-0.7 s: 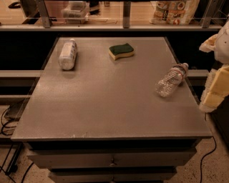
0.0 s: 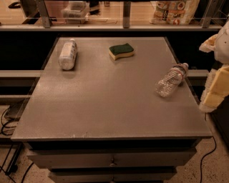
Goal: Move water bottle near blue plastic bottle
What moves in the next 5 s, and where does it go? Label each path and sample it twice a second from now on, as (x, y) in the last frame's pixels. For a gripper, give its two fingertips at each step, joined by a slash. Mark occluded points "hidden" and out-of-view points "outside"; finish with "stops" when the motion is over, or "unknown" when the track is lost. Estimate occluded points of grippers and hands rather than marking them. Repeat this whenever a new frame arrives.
clear water bottle: (172, 81) (172, 81) (172, 81) (172, 81) (172, 81) (172, 81) (173, 81) (172, 82) (163, 81) (160, 80) (159, 72)
robot gripper: (205, 109)/(203, 100) (191, 97)/(191, 88) (183, 91)/(185, 82) (178, 88)/(181, 80) (172, 83)/(175, 76) (163, 81)/(168, 75) (156, 81)/(165, 74) (152, 81)/(163, 75) (151, 83)/(163, 76) (151, 82)/(161, 76) (150, 75)/(161, 69)

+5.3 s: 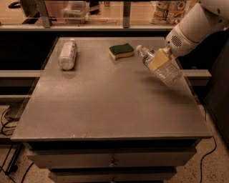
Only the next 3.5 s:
clear water bottle: (160, 66) (152, 66) (136, 63) (115, 57) (100, 53) (91, 51) (86, 51) (83, 51)
robot gripper: (151, 69)/(161, 63) (144, 69)/(154, 64) (128, 64)/(138, 61) (107, 58)/(117, 57) (93, 53)/(103, 54) (83, 50)/(95, 52) (78, 49)/(91, 53) (74, 49)/(88, 54)

